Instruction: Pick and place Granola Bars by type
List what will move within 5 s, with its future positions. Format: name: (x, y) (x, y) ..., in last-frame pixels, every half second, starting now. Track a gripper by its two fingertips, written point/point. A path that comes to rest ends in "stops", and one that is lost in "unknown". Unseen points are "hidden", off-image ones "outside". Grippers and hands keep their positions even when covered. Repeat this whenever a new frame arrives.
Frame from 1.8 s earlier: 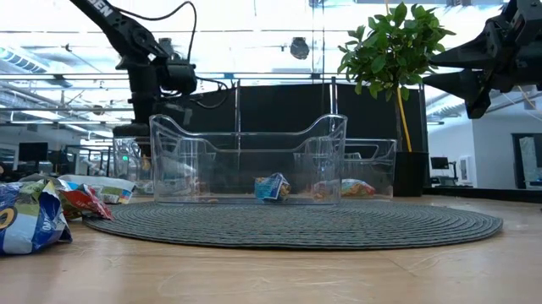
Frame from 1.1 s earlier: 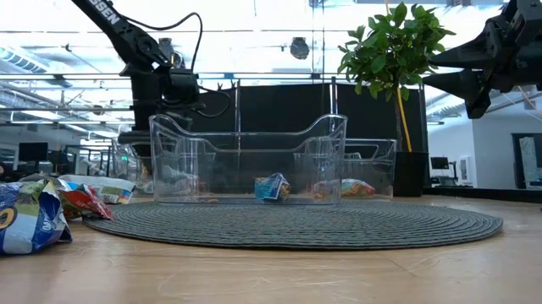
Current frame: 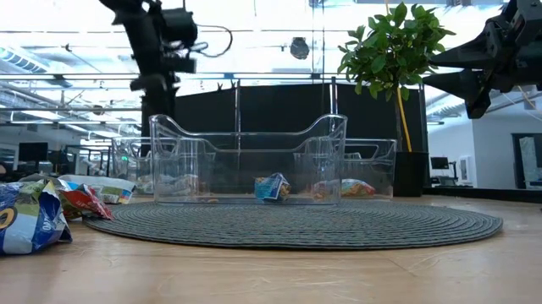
red and light blue granola bar: (75, 200) (75, 200) (75, 200) (75, 200) (75, 200) (75, 200) (76, 201) (74, 201) (60, 201) (50, 201) (50, 201)
blue wrapped granola bar: (273, 187) (273, 187) (273, 187) (273, 187) (273, 187) (273, 187) (273, 187) (270, 188) (258, 188) (248, 188) (248, 188)
clear plastic bin: (248, 164) (248, 164) (248, 164) (248, 164) (248, 164) (248, 164) (248, 164) (247, 164) (241, 162) (235, 161) (235, 161)
round grey woven placemat: (292, 223) (292, 223) (292, 223) (292, 223) (292, 223) (292, 223) (292, 223) (290, 223) (281, 223) (274, 224) (274, 224)
robot's left gripper: (177, 121)/(172, 125) (128, 112)/(109, 105) (115, 104)/(87, 91) (101, 131)/(70, 123) (99, 154)/(65, 151) (94, 166)/(58, 164) (124, 175)/(93, 176) (131, 190)/(105, 193) (118, 193)/(97, 197) (126, 190)/(105, 194) (115, 192)/(112, 193)

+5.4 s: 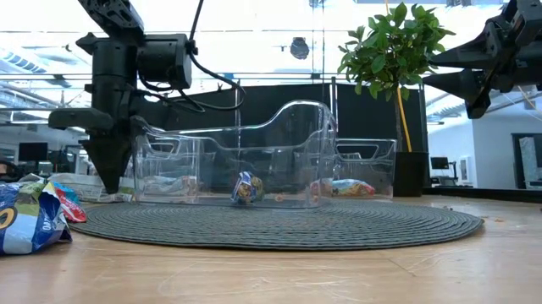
white and blue granola bar: (92, 187) (90, 160) (106, 110) (145, 76) (189, 66) (204, 100) (220, 132) (220, 158) (220, 180) (221, 183) (222, 185)
red and light blue granola bar: (50, 201) (39, 201) stops
round grey woven placemat: (274, 224) (263, 222) stops
robot's left gripper: (113, 193)/(112, 193) (112, 165)/(112, 165) (123, 112)/(123, 112) (165, 70)/(165, 70) (221, 66)/(221, 66) (242, 97)/(242, 97) (238, 132)/(238, 132) (226, 164)/(226, 164) (234, 165)/(241, 163) (243, 124)/(261, 113) (234, 46)/(243, 5)

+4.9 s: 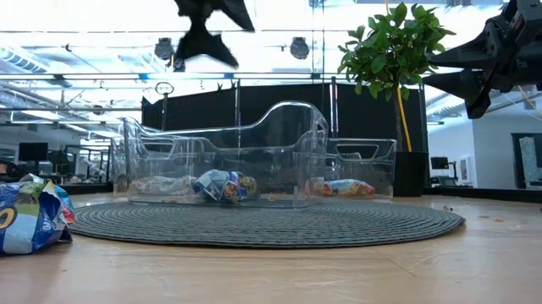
blue oatmeal raisin granola bar: (29, 217) (29, 217) (29, 217) (29, 217) (29, 217) (29, 217) (30, 216) (30, 215) (57, 176) (134, 80) (206, 3)
robot's left gripper: (239, 66)/(253, 34) (187, 18)/outside (132, 18)/outside outside outside outside outside outside outside (127, 19)/(127, 17) (223, 1)/outside

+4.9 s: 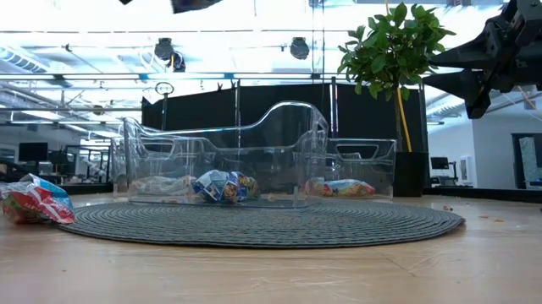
blue oatmeal raisin granola bar: (195, 3) (241, 16) (256, 77) (236, 116) (218, 150) (207, 165) (219, 171) (218, 177) (213, 181) (209, 183) (209, 183)
robot's left gripper: (212, 2)/(213, 1) (251, 18)/(253, 17) (256, 85)/(257, 85) (233, 129)/(235, 129) (211, 161)/(213, 161) (196, 173)/(206, 173) (222, 170)/(250, 166) (227, 137)/(259, 125) (230, 87)/(249, 65) (220, 37)/(217, 4) (157, 17)/outside

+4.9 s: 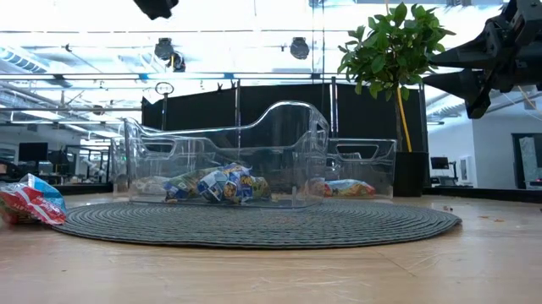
red and light blue granola bar: (30, 202) (30, 202) (30, 202) (30, 202) (30, 202) (30, 202) (31, 202) (33, 201) (36, 201) (58, 152) (101, 82)
robot's left gripper: (173, 17)/outside outside (81, 14)/outside (70, 49)/outside (77, 104)/outside (83, 147)/outside (76, 178)/outside (72, 214)/outside (52, 214)/(45, 215) (58, 207)/(54, 208) (120, 107)/(117, 107)

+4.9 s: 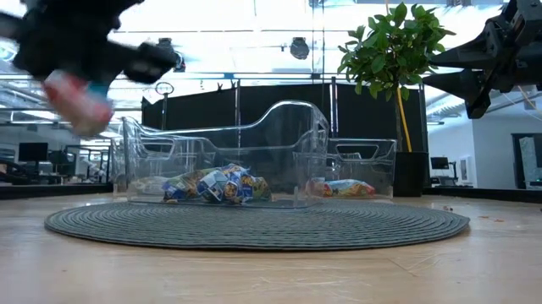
red and light blue granola bar: (79, 102) (191, 2) hidden hidden hidden hidden hidden hidden hidden hidden hidden
robot's left gripper: (99, 134)/(97, 134) outside outside outside outside outside outside outside outside outside outside
robot's right gripper: (430, 70)/(425, 84) (430, 70)/(425, 84) (438, 19)/(428, 38) outside outside outside outside outside outside outside outside

